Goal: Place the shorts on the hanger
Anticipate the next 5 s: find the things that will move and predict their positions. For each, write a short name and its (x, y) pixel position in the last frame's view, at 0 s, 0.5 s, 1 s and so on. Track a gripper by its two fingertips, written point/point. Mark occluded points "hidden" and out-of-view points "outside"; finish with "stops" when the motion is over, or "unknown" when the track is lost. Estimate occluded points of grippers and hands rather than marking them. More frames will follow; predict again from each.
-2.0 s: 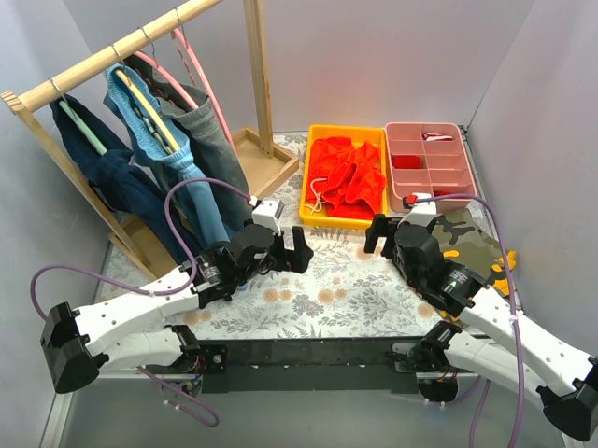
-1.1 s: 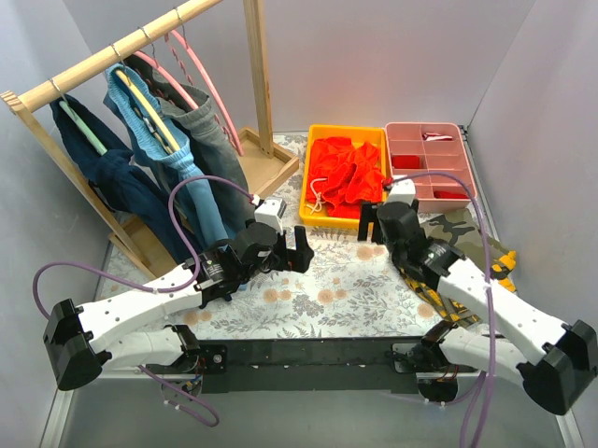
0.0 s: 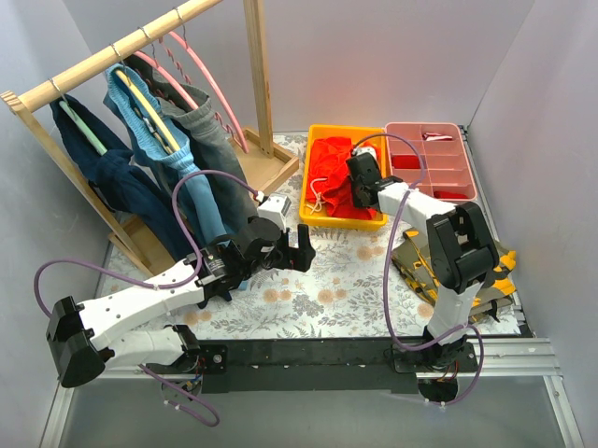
orange drawstring shorts: (346, 177) (347, 171) (377, 166) (376, 167) (376, 175) (368, 212) (368, 225) (368, 228) (368, 211) (367, 170) (354, 227)
robot's left gripper: (281, 245)/(314, 252) (284, 234)/(319, 241) (306, 206)/(340, 213) (342, 173)/(379, 187) (351, 171)/(358, 173) (351, 161)/(354, 162) (357, 184)/(360, 185) (358, 182)/(361, 183) (351, 162)/(354, 163) (295, 122)/(298, 122) (309, 194)/(312, 194)
robot's right gripper: (364, 200)/(366, 200) (381, 144)/(381, 144) (408, 88)/(408, 88) (406, 96)/(406, 96) (400, 117)/(400, 117) (370, 189)/(393, 189) (381, 227)/(403, 234) (379, 251)/(394, 258) (388, 202)/(388, 202) (440, 118)/(440, 118) (398, 193)/(398, 193)

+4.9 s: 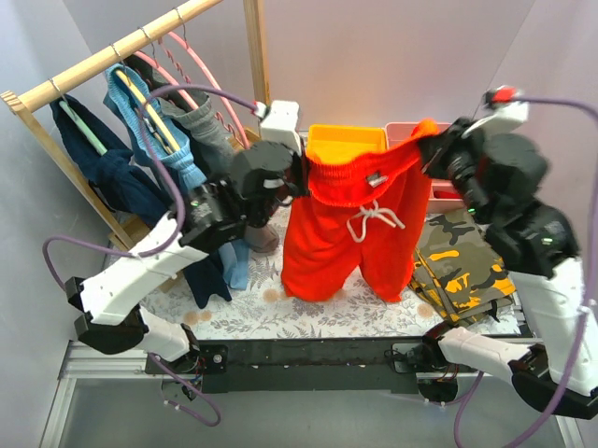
orange drawstring shorts: (355, 219) (351, 255) (349, 265) stops
pink clothes hanger: (207, 92) (207, 92) (207, 92) (207, 92) (207, 92) (211, 89) (214, 80) (221, 66) (236, 69) (248, 115) (261, 183)
robot's left gripper: (306, 162)/(309, 162) (305, 215)/(329, 220) (281, 101)/(318, 99) (217, 76)/(254, 63) (206, 77)/(242, 64) (202, 76)/(236, 64) (220, 74)/(233, 69) (237, 61)/(241, 60) (248, 65)/(252, 64) (264, 111)/(268, 111) (268, 176)/(271, 177)
robot's right gripper: (420, 138)/(420, 138) (396, 238)/(396, 238) (388, 231)/(388, 231) (384, 229)/(384, 229) (379, 231)/(379, 231) (376, 232)/(376, 232) (376, 233)/(376, 233) (375, 233)/(375, 233) (375, 234)/(375, 234) (383, 232)/(383, 232) (398, 233)/(398, 233)

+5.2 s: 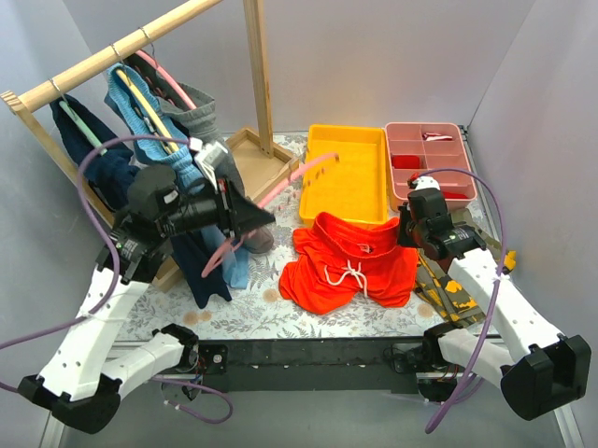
orange drawstring shorts: (349, 263) (349, 263) (349, 263) (349, 263) (350, 263) (350, 261) (351, 257) (353, 248) (357, 242) (353, 235) (340, 219)
pink clothes hanger: (265, 207) (285, 254) (306, 261) (310, 255) (318, 255) (325, 246) (321, 230) (320, 227) (321, 219) (310, 220) (302, 207)
robot's left gripper: (273, 215)/(275, 216) (280, 264)/(281, 266) (304, 271)/(305, 272) (313, 266)/(315, 267) (322, 266)/(323, 267) (330, 254)/(332, 255) (325, 242)/(327, 244) (324, 243)/(325, 245) (324, 236)/(324, 237) (320, 237)/(320, 238) (307, 229)/(307, 231)
robot's right gripper: (400, 234)/(400, 234) (400, 233)/(400, 233) (398, 233)/(399, 233) (397, 236)/(402, 236) (400, 242)/(407, 243) (400, 215)/(400, 215) (390, 200)/(390, 200) (385, 179)/(385, 179) (387, 161)/(387, 161) (358, 155)/(358, 155) (350, 161)/(353, 159)

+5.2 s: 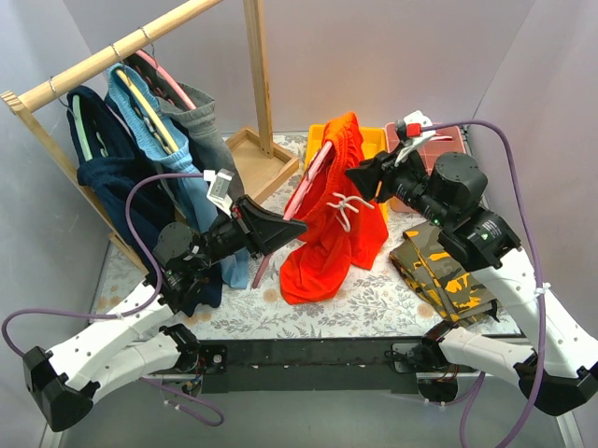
orange drawstring shorts: (335, 213) (325, 197) (338, 190) (344, 185) (347, 183) (348, 188) (347, 198) (345, 210) (344, 218) (344, 227) (342, 229)
pink clothes hanger: (299, 202) (312, 185) (325, 182) (331, 179) (332, 177) (334, 179) (337, 187) (340, 201) (345, 212) (347, 219) (332, 220)
robot's left gripper: (306, 223)/(306, 224) (323, 204)/(324, 205) (342, 208)/(344, 210) (344, 202)/(345, 204) (344, 202)/(345, 204) (347, 200)/(348, 202) (351, 196)/(352, 197) (355, 204)/(356, 205) (359, 206)/(361, 206) (367, 208)/(368, 208) (356, 224)/(358, 224)
robot's right gripper: (347, 169)/(360, 162) (326, 218)/(342, 215) (319, 203)/(342, 210) (315, 186)/(336, 198) (324, 169)/(343, 187) (339, 190)/(339, 190) (331, 230)/(331, 230) (324, 273)/(324, 273) (328, 287)/(328, 287) (331, 293)/(331, 293) (347, 287)/(347, 287)

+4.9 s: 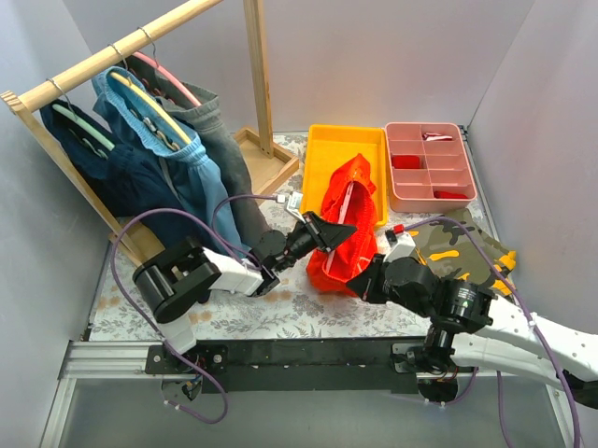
orange drawstring shorts: (344, 231) (336, 223) (330, 242) (331, 261) (333, 265) (335, 267) (333, 268) (331, 264) (333, 258) (330, 250) (330, 250)
pink clothes hanger: (340, 222) (315, 215) (314, 236) (321, 269) (322, 279) (325, 284) (322, 279) (323, 268) (332, 232) (324, 217) (325, 217)
robot's left gripper: (354, 226)/(355, 226) (341, 236)/(342, 237) (341, 263)/(342, 263) (336, 294)/(337, 294) (334, 302)/(335, 303) (337, 298)/(339, 299) (329, 282)/(333, 283) (338, 271)/(340, 272) (344, 245)/(346, 246) (337, 222)/(339, 222) (345, 217)/(347, 216)
robot's right gripper: (349, 282)/(349, 282) (361, 255)/(361, 255) (357, 251)/(371, 248) (335, 241)/(349, 233) (349, 245)/(349, 245) (356, 248)/(356, 248) (348, 245)/(348, 245) (353, 199)/(353, 199) (360, 187)/(375, 185) (360, 188)/(370, 183) (332, 173)/(339, 172)

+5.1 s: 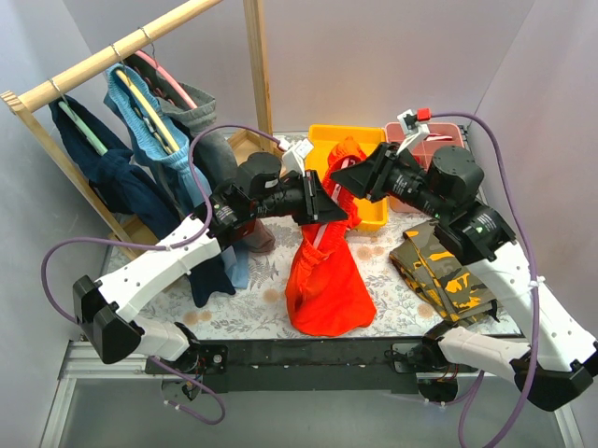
orange drawstring shorts: (330, 250) (328, 229) (328, 218) (329, 213) (329, 210) (329, 208) (330, 195) (317, 163) (287, 133) (272, 122) (259, 119)
pink clothes hanger: (325, 217) (324, 182) (329, 178) (330, 173) (331, 169) (332, 166) (333, 148) (314, 94) (278, 59) (252, 44) (233, 42)
robot's left gripper: (345, 216)/(347, 216) (345, 207)/(360, 208) (324, 220)/(336, 226) (346, 239)/(366, 246) (358, 221)/(376, 226) (368, 222)/(371, 223) (377, 200)/(380, 201) (369, 125)/(373, 124) (337, 76)/(340, 73) (303, 55)/(306, 52) (283, 50)/(286, 46)
robot's right gripper: (331, 173)/(338, 172) (341, 161)/(341, 161) (343, 148)/(343, 148) (345, 142)/(345, 142) (345, 142)/(346, 142) (345, 140)/(345, 140) (348, 135)/(372, 130) (373, 147)/(407, 145) (360, 151)/(392, 150) (357, 154)/(389, 153) (356, 159)/(388, 158)

